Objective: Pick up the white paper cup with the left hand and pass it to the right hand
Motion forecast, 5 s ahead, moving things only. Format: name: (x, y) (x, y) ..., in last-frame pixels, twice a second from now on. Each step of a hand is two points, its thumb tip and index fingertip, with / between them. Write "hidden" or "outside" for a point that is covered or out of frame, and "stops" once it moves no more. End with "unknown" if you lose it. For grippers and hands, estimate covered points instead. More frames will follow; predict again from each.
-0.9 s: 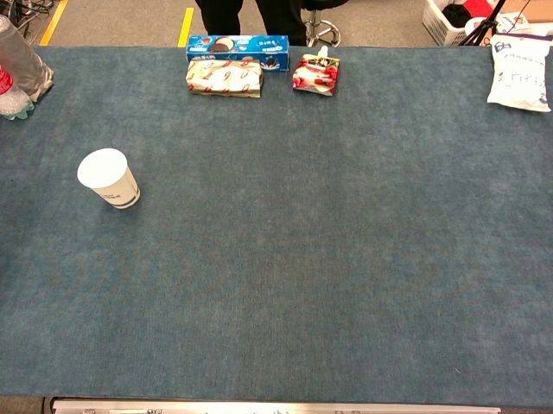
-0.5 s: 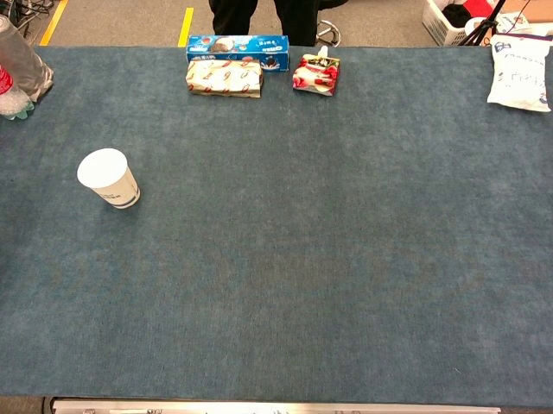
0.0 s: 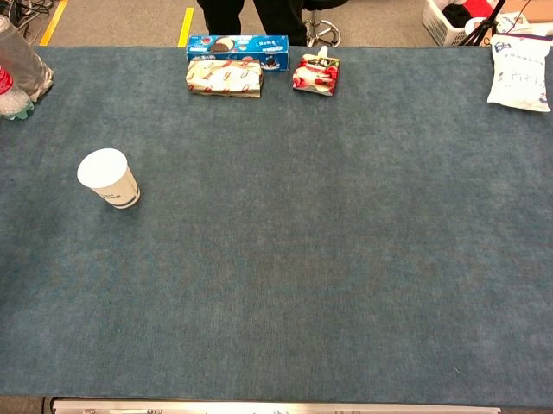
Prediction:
white paper cup: (109, 178) (109, 178) (109, 178) (109, 178) (109, 178) (109, 178) (109, 178) (109, 178) (111, 179) (113, 179) (140, 177)
left robot hand: outside (58, 202)/(70, 129) (105, 222)/(128, 121) (118, 208)/(147, 118) (113, 210)/(143, 128) (111, 212)/(139, 141) (111, 204)/(136, 145) (111, 201)/(132, 154) (113, 198)/(125, 161) (117, 198)/(125, 162) (141, 196)/(153, 157)
right robot hand: outside outside outside outside (543, 178)/(548, 86) (541, 184)/(544, 95) (536, 190)/(538, 103) (535, 196)/(536, 110) (532, 198)/(531, 113) (528, 197)/(529, 110) (490, 189)/(493, 95)

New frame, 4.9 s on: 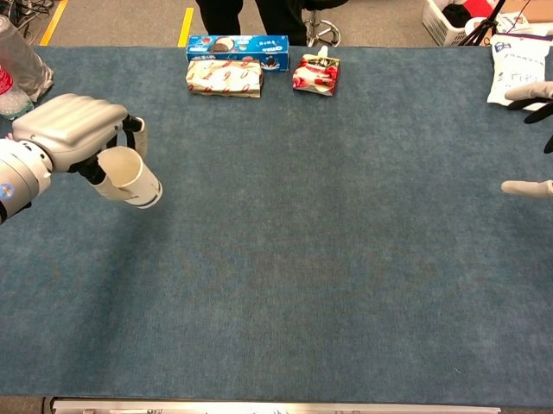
white paper cup: (128, 177) (187, 178) (234, 186) (278, 206) (314, 219) (335, 225) (345, 229) (351, 231) (354, 230) (352, 229) (350, 229)
left robot hand: (130, 195)/(141, 157) (186, 200)/(203, 159) (230, 213)/(254, 169) (270, 236)/(300, 190) (303, 250)/(337, 205) (323, 256)/(360, 212) (330, 261)/(371, 216) (337, 266)/(379, 218) (341, 265)/(395, 204) (340, 265)/(399, 200) (335, 266)/(396, 201)
right robot hand: (503, 186)/(506, 95) (441, 197)/(440, 95) (372, 224)/(368, 116) (326, 250)/(321, 141) (308, 268)/(304, 158) (300, 278)/(299, 168) (300, 279)/(299, 170) (300, 277)/(300, 175) (300, 274)/(303, 182) (301, 270)/(306, 189) (300, 270)/(308, 195)

